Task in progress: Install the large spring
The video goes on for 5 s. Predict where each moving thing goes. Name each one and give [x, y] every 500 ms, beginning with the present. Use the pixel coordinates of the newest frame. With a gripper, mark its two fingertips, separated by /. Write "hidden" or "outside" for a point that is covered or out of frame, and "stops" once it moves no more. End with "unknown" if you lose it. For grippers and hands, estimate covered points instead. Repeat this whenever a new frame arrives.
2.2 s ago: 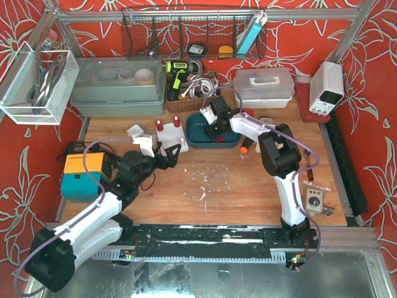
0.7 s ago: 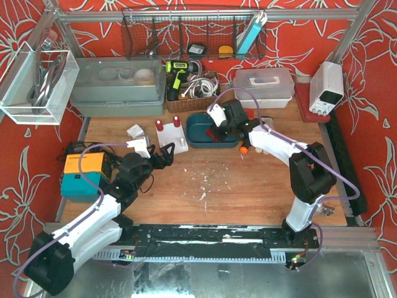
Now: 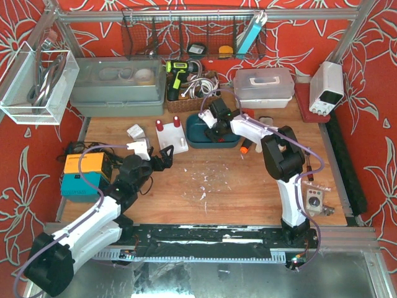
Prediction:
large red spring: hidden hidden hidden [202, 142] [197, 148] [192, 153] [187, 154] [183, 157] [180, 149] [178, 142] hidden
robot's left gripper: [153, 147]/[172, 146] [152, 147]/[172, 146] [152, 146]/[171, 145] [156, 143]/[172, 141] [175, 145]/[185, 145] [184, 150]/[192, 150] [190, 154]/[195, 155] [187, 156]/[190, 156] [187, 156]/[191, 156] [168, 136]/[174, 136] [154, 135]/[161, 135]
robot's right gripper: [208, 137]/[214, 132] [208, 138]/[213, 133] [210, 137]/[214, 133] [205, 132]/[210, 126] [196, 153]/[199, 146] [189, 158]/[193, 150] [187, 161]/[190, 153] [184, 161]/[187, 154] [185, 168]/[194, 149] [201, 161]/[218, 142] [205, 159]/[223, 142]

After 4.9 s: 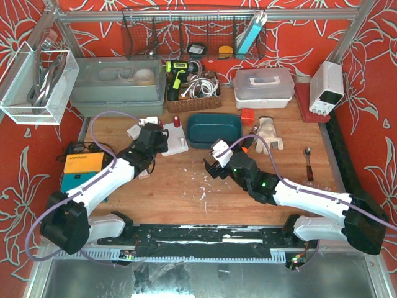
robot's left gripper: [155, 136]/[161, 135] [158, 137]/[164, 137] [159, 139]/[165, 139] [156, 144]/[168, 143] [151, 135]/[174, 132] [165, 148]/[183, 150] [169, 153]/[186, 157] [167, 153]/[185, 158] [166, 160]/[182, 164] [160, 145]/[178, 142] [162, 148]/[183, 149]
robot's right gripper: [204, 159]/[223, 142] [205, 158]/[224, 141] [205, 158]/[225, 141] [205, 159]/[224, 142] [208, 156]/[227, 140] [217, 134]/[236, 123] [213, 127]/[220, 121] [209, 131]/[215, 125] [205, 131]/[211, 125] [210, 138]/[217, 131] [213, 143]/[221, 134]

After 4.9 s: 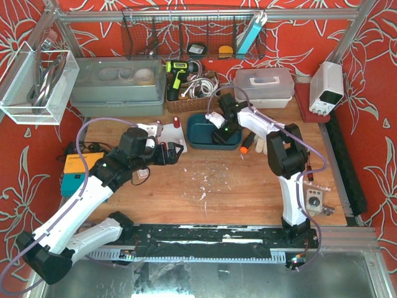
large red spring: hidden [227, 142] [229, 142] [229, 142] [228, 143] [223, 142] [221, 142] [220, 137] hidden [203, 124] [190, 138]
robot's left gripper: [162, 148]/[183, 148] [160, 150]/[181, 152] [161, 150]/[182, 152] [161, 149]/[183, 152] [161, 149]/[182, 153] [161, 149]/[182, 152] [160, 149]/[182, 152] [158, 149]/[181, 149] [157, 143]/[176, 139] [168, 139]/[179, 136] [179, 140]/[190, 136]
robot's right gripper: [214, 144]/[222, 135] [217, 138]/[225, 129] [222, 129]/[235, 123] [222, 133]/[236, 135] [219, 143]/[232, 147] [220, 141]/[227, 144] [217, 142]/[227, 145] [217, 138]/[223, 138] [215, 124]/[221, 122] [195, 139]/[199, 133] [186, 143]/[189, 136]

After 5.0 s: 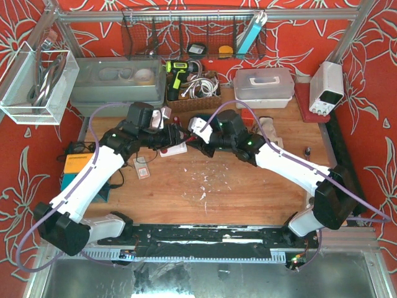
large red spring: [189, 139] [187, 138] [186, 140] [184, 142] hidden hidden hidden [182, 143] stops
robot's left gripper: [179, 140]/[190, 136] [184, 142]/[194, 138] [185, 143]/[190, 141] [180, 140]/[186, 139] [174, 140]/[180, 139] [177, 134]/[183, 133] [177, 137]/[184, 137] [177, 139]/[184, 139] [171, 139]/[185, 139] [159, 126]/[183, 125] [140, 145]/[164, 146]
robot's right gripper: [186, 144]/[189, 136] [184, 145]/[187, 137] [184, 147]/[186, 140] [194, 157]/[206, 136] [223, 155]/[244, 143] [225, 158]/[247, 145] [227, 159]/[248, 145] [228, 160]/[248, 145] [230, 157]/[252, 144] [245, 141]/[271, 133] [268, 149]/[294, 146]

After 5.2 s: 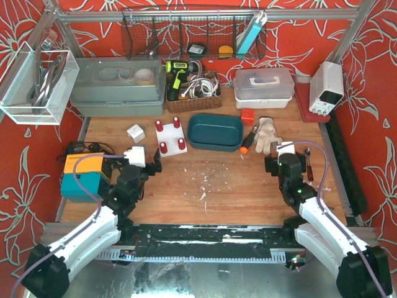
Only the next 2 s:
robot's left gripper: [133, 148]/[158, 149] [123, 152]/[146, 149] [132, 142]/[154, 143] [127, 145]/[150, 144] [128, 145]/[151, 145]
robot's right gripper: [271, 154]/[296, 153] [272, 151]/[295, 150] [272, 142]/[294, 141] stops

